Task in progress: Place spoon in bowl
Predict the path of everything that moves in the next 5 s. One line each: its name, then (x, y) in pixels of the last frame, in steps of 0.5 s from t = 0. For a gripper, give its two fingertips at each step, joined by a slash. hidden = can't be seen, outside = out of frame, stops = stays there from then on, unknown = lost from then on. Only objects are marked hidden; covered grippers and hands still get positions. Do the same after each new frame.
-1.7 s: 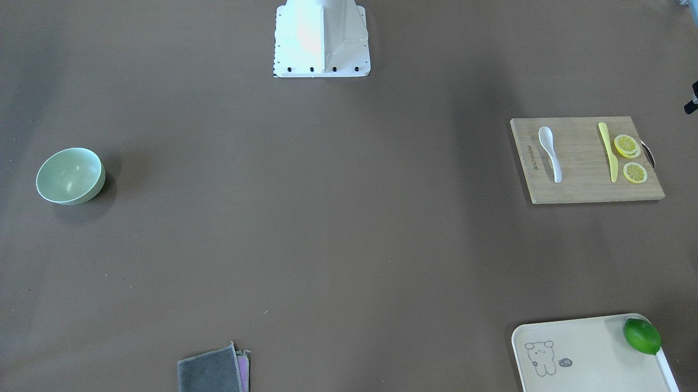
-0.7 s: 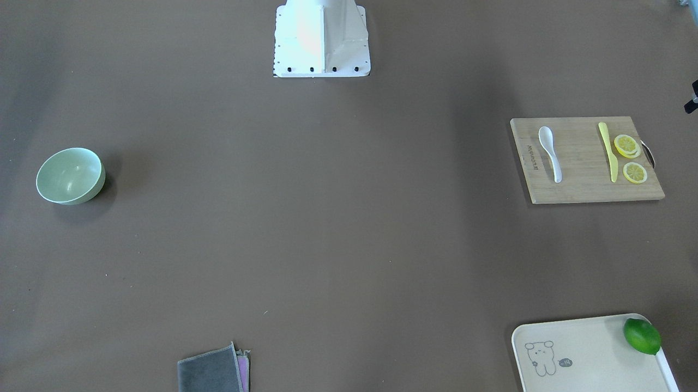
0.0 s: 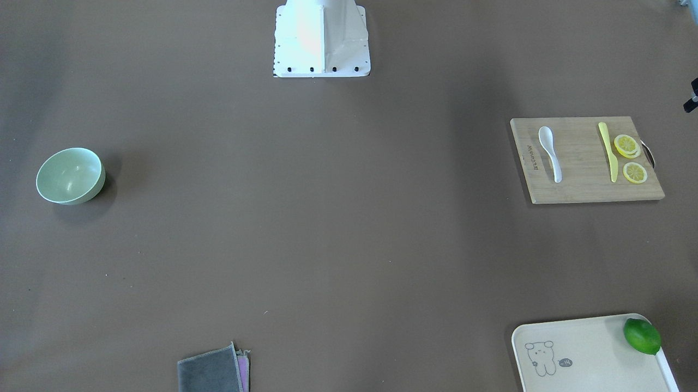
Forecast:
pale green bowl: (71, 176) (71, 176) (71, 176) (71, 176) (71, 176) (71, 176) (71, 176) (89, 174) (118, 170) (190, 157) (263, 144)
robot's left gripper: outside/(687, 110) outside/(686, 109) outside/(681, 115) (688, 133)/(652, 127) (672, 137)/(636, 132) (675, 140)/(637, 135) (675, 139)/(638, 135) (673, 138)/(637, 134) (628, 144)/(596, 143) (580, 154)/(551, 155) (563, 158)/(538, 160)
robot's right gripper: outside outside outside outside (11, 166)/outside (43, 178)/(3, 184) (58, 182)/(24, 188) (59, 184)/(51, 186) (99, 176)/(97, 176) (187, 159)/(185, 159) (246, 144)/(245, 144)

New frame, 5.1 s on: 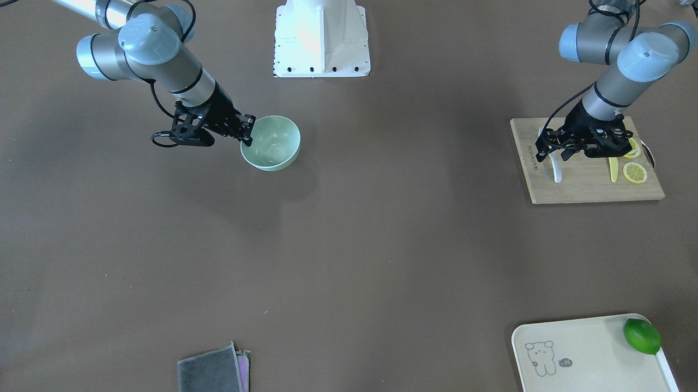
pale green bowl: (270, 143) (300, 133) (309, 129) (316, 127) (318, 130) stops
white spoon: (551, 151) (551, 151) (547, 151) (534, 150) (485, 149) (437, 147) (391, 146) (346, 145) (321, 146) stops
robot's left gripper: (562, 158)/(538, 160) (561, 161)/(540, 162) (554, 163)/(545, 163) (544, 161)/(538, 161) (514, 165)/(509, 165) (451, 165)/(446, 165) (382, 151)/(376, 151) (333, 150)/(326, 151) (322, 150)/(316, 150) (332, 150)/(309, 151) (351, 135)/(312, 135)
robot's right gripper: (251, 143)/(249, 143) (280, 132)/(278, 132) (289, 127)/(288, 127) (295, 127)/(293, 127) (303, 129)/(287, 128) (274, 128)/(240, 125) (202, 141)/(165, 141) (149, 152)/(110, 153) (127, 157)/(88, 158) (121, 156)/(82, 157) (108, 155)/(69, 156)

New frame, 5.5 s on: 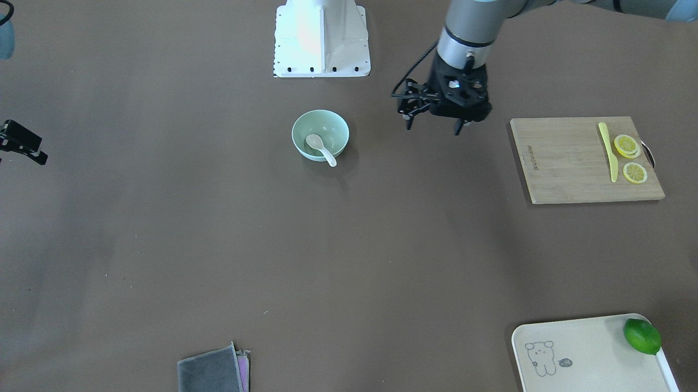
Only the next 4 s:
robot's left gripper: (450, 133)/(406, 128) (600, 140)/(553, 127) outside/(664, 123) outside/(690, 105) outside/(688, 105) outside/(688, 105) outside/(688, 103) outside/(691, 105) outside
robot's right gripper: (46, 161)/(4, 164) outside outside outside outside outside outside stops

